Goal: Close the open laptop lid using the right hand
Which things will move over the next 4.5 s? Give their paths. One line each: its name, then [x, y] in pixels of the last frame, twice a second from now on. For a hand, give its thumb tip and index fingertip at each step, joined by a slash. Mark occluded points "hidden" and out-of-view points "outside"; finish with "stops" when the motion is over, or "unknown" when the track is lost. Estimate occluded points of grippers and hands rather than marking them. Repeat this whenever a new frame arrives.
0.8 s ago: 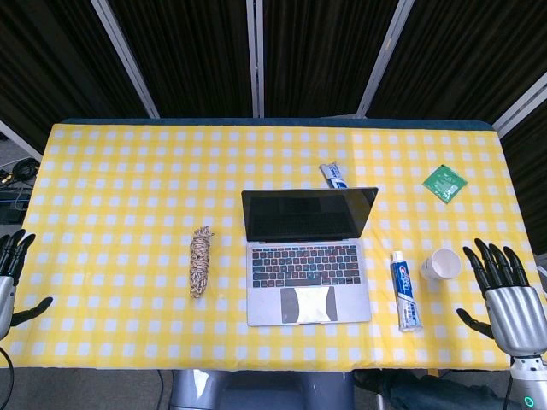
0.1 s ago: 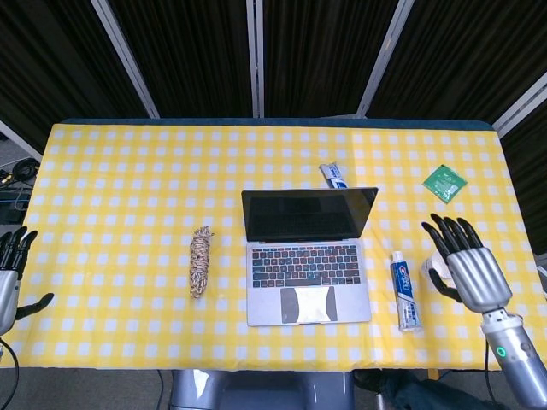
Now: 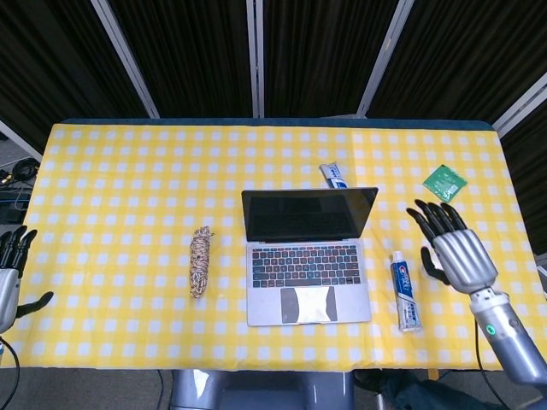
silver laptop: [308, 255] [308, 255] [308, 255] [308, 256] [307, 264] [306, 280] [308, 284] stops
left robot hand: [52, 293]/[37, 230] [52, 291]/[37, 228] [52, 290]/[37, 227] [53, 291]/[38, 228] [55, 291]/[41, 229] [57, 292]/[43, 231] stops
right robot hand: [424, 248]/[407, 209] [374, 232]/[352, 189] [333, 218]/[309, 175] [331, 215]/[310, 183] [329, 228]/[310, 202] [324, 259]/[302, 239] [324, 297]/[301, 283] [328, 321]/[309, 310] [339, 325]/[322, 317] [354, 306]/[329, 281]

